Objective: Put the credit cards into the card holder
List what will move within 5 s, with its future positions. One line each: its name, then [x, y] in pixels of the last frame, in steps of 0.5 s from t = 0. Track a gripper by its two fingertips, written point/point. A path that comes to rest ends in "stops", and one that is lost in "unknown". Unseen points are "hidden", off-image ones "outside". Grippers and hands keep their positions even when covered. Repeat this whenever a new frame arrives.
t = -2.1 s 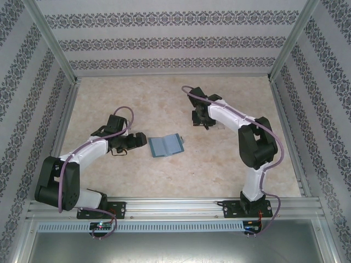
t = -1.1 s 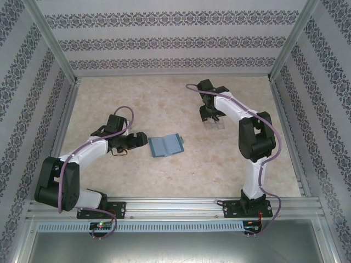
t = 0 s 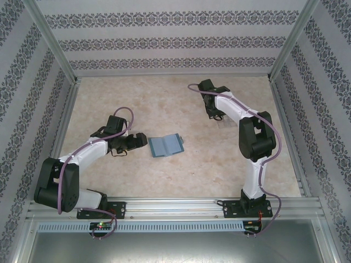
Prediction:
blue card holder: [166, 145] [166, 145] [166, 145] [166, 145] [166, 146] [166, 146] [161, 150] [160, 151] stops
orange card with black stripe: hidden hidden [189, 126] [168, 142] [168, 144] [168, 145] [161, 149] [157, 150] [155, 151] stops
robot's left gripper: [130, 147]/[145, 142] [131, 147]/[146, 142] [135, 151]/[150, 146] [141, 153]/[151, 150] [142, 151]/[150, 149] [142, 151]/[149, 150] [143, 151]/[146, 151] stops
robot's right gripper: [222, 113]/[223, 112] [219, 111]/[220, 111] [192, 127]/[193, 127] [172, 142]/[172, 142] [172, 145]/[172, 145] [171, 146]/[171, 146] [165, 150]/[165, 150] [160, 152]/[160, 152] [157, 153]/[158, 154] [160, 154]/[162, 154] [157, 154]/[158, 154]

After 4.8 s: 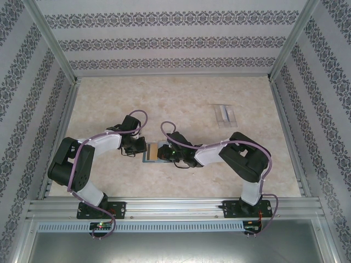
robot's right gripper: [158, 154]/[159, 154] [158, 154]/[159, 154] [163, 153]/[170, 153] [166, 156]/[172, 157] [163, 155]/[168, 156] [161, 153]/[170, 154] [163, 156]/[172, 157] [158, 154]/[167, 156] [155, 153]/[162, 154] [151, 153]/[158, 154] [150, 153]/[158, 154]

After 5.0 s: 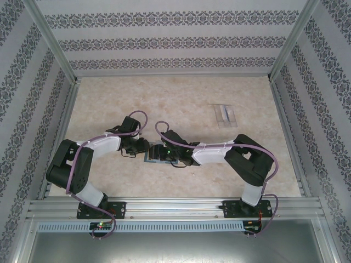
robot's left gripper: [143, 151]/[148, 150] [143, 151]/[148, 150] [143, 151]/[148, 150] [144, 151]/[148, 150] [143, 151]/[148, 150] [137, 149]/[145, 147] [136, 148]/[145, 145] [138, 152]/[147, 150] [135, 151]/[146, 149] [132, 151]/[144, 148] [131, 151]/[143, 149]
robot's right gripper: [150, 153]/[158, 154] [149, 153]/[159, 154] [149, 153]/[159, 154] [147, 153]/[158, 154] [146, 153]/[156, 155] [150, 152]/[160, 154] [159, 152]/[170, 155] [165, 145]/[177, 146] [201, 119]/[216, 121] [216, 114]/[234, 112] [224, 114]/[241, 110]

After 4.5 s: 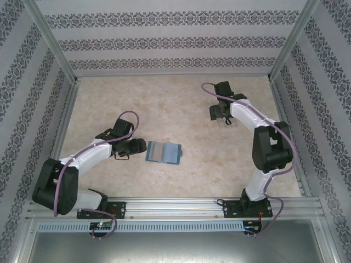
orange printed card: hidden hidden hidden hidden hidden hidden hidden hidden [176, 121] [169, 123] [168, 124]
clear plastic card stand: [225, 116] [228, 115] [231, 114] [234, 113] stops
robot's left gripper: [131, 151]/[144, 148] [130, 151]/[143, 148] [129, 151]/[143, 149] [130, 153]/[144, 151] [131, 154]/[144, 152] [130, 154]/[144, 151] [134, 148]/[148, 146] [157, 134]/[164, 130] [164, 127]/[168, 124] [166, 123]/[168, 121] [167, 122]/[167, 122]
robot's right gripper: [217, 115]/[234, 113] [224, 114]/[241, 110] [230, 114]/[243, 112] [236, 112]/[242, 111] [236, 113]/[236, 113] [237, 112]/[238, 112] [237, 109]/[238, 109] [202, 119]/[202, 119] [182, 126]/[182, 126] [175, 128]/[175, 128] [174, 128]/[175, 129]

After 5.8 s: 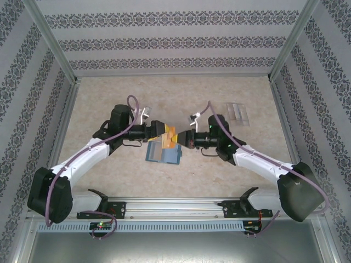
orange printed card: [169, 138] [166, 150] [165, 153] [165, 154] [163, 152] [162, 151] [157, 152] [158, 153] [159, 153] [156, 153] [156, 153]
robot's left gripper: [161, 134]/[169, 130] [141, 150]/[150, 149] [142, 154]/[148, 154] [142, 154]/[148, 154] stops
robot's right gripper: [173, 139]/[173, 139] [169, 154]/[169, 154] [169, 154]/[169, 154] [168, 154]/[168, 155] [166, 154]/[166, 154] [164, 152]/[164, 152] [158, 153]/[160, 154] [159, 153]/[164, 155] stops

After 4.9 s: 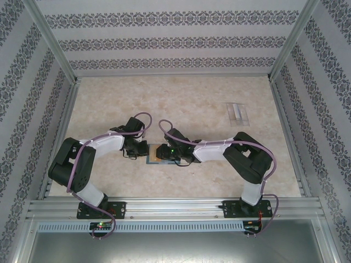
robot's left gripper: [145, 155]/[148, 154] [145, 154]/[148, 154] [145, 154]/[149, 154] [145, 154]/[149, 154] [146, 154]/[149, 154] [146, 154]/[150, 154] [146, 154]/[150, 153] [141, 150]/[146, 148] [138, 148]/[144, 145] [139, 150]/[146, 148] [138, 149]/[148, 147]
robot's right gripper: [158, 154]/[161, 155] [162, 151]/[168, 152] [169, 158]/[177, 158] [169, 158]/[176, 158] [169, 158]/[174, 158] [167, 156]/[171, 157] [161, 154]/[166, 155] [155, 152]/[161, 154] [149, 154]/[155, 155] [152, 146]/[158, 147] [186, 120]/[203, 123]

